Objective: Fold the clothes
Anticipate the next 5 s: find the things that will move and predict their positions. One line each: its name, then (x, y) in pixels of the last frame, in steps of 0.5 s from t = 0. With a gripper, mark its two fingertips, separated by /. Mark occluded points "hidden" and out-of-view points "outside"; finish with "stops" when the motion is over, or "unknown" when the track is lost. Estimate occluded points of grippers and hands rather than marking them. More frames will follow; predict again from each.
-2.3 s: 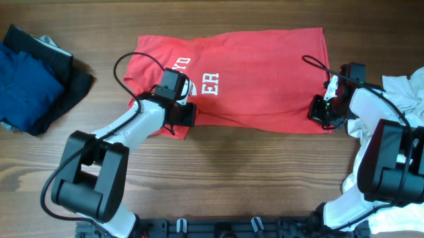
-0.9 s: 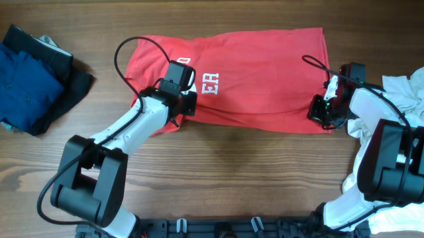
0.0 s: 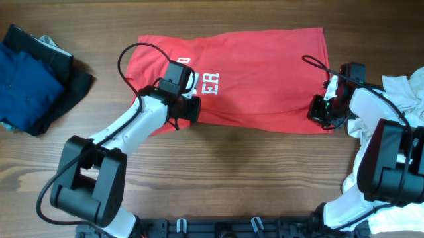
robot's left gripper: (188, 108)/(200, 110) (187, 105)/(193, 106) (187, 94)/(187, 94) (180, 71)/(182, 71) (160, 102)/(168, 103) (145, 125)/(149, 123) (150, 122)/(157, 120) (125, 126)/(131, 125) (132, 126)/(142, 124) (138, 138)/(148, 135) (134, 136)/(144, 133)

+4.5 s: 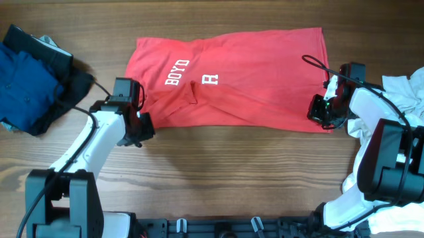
robot's left gripper: (138, 138)/(148, 135) (134, 136)/(144, 133) (133, 136)/(136, 135) (122, 126)/(122, 126) (103, 118)/(104, 117) (112, 127)/(120, 125) (130, 97)/(141, 94) (139, 103)/(142, 102) (137, 88)/(139, 88) (131, 98)/(140, 96) (138, 94)/(138, 94)

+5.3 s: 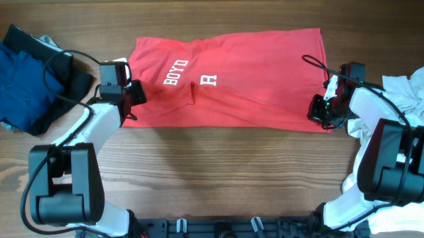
red T-shirt with white lettering: (229, 81) (229, 81) (229, 88) (229, 95) (229, 102) (229, 107) (229, 112) stops
robot's left gripper: (133, 90)/(135, 90) (131, 114)/(134, 113) (130, 134)/(130, 134) (132, 148)/(132, 148) (131, 142)/(143, 136) (136, 139)/(147, 134) (134, 147)/(143, 143) (118, 67)/(136, 60) (133, 57)/(148, 48) (138, 67)/(148, 61) (145, 64)/(145, 64)
robot's right gripper: (310, 118)/(311, 118) (311, 117)/(312, 117) (319, 139)/(319, 139) (323, 149)/(323, 150) (323, 114)/(324, 114) (325, 134)/(325, 134) (329, 143)/(329, 143) (325, 116)/(331, 119) stops

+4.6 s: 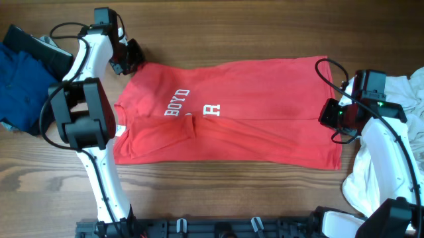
red T-shirt with white lettering: (229, 113) (229, 113) (229, 113) (229, 112) (229, 113) (229, 113) (227, 122) (227, 131) (226, 133) stops
robot's left gripper: (139, 68)/(148, 62) (145, 64)/(145, 64) (147, 58)/(147, 58) (146, 58)/(146, 58) (146, 58)/(146, 58) (146, 62)/(147, 62) (129, 78)/(130, 78) (118, 95)/(118, 95) (131, 112)/(131, 111) (129, 130)/(129, 130) (127, 127)/(127, 127)
robot's right gripper: (322, 117)/(329, 120) (322, 117)/(326, 119) (324, 49)/(342, 56) (316, 53)/(332, 59) (322, 57)/(324, 57) (331, 68)/(331, 68) (339, 86)/(339, 86) (334, 115)/(335, 115) (351, 107)/(351, 107) (339, 139)/(339, 139) (347, 142)/(347, 142)

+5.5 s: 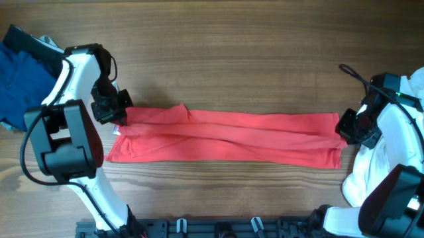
robot's left gripper: (127, 126)/(127, 126) (120, 123)/(129, 119) (163, 106)/(181, 103) (176, 109)/(182, 107) (179, 95)/(179, 95) (181, 92)/(181, 92) (194, 130)/(194, 130) (195, 136)/(195, 136) (193, 137)/(196, 138) (183, 130)/(190, 131) (176, 114)/(186, 114)
robot's right gripper: (345, 139)/(345, 139) (337, 134)/(344, 138) (325, 129)/(333, 133) (325, 129)/(333, 133) (325, 129)/(333, 133) (325, 128)/(333, 133) (326, 129)/(334, 133) (326, 130)/(334, 134) stops

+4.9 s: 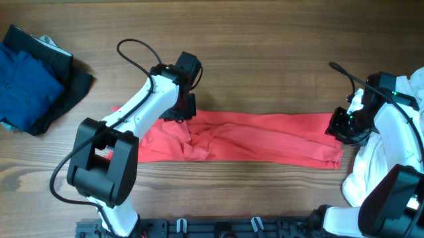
robot's left gripper: (175, 118)/(184, 117) (188, 136)/(196, 136) (201, 151)/(212, 154) (205, 151)/(205, 151) (220, 130)/(221, 131) (202, 150)/(216, 153) (204, 152)/(212, 153) (211, 147)/(211, 147) (216, 135)/(222, 136) (174, 134)/(188, 134) (169, 143)/(186, 141)
robot's right gripper: (327, 132)/(335, 137) (327, 132)/(336, 136) (327, 132)/(335, 137) (327, 133)/(335, 137) (327, 133)/(335, 137) (327, 133)/(335, 138) (327, 133)/(335, 138) (327, 133)/(335, 138) (327, 133)/(337, 139) (321, 133)/(343, 143) (317, 141)/(336, 150)

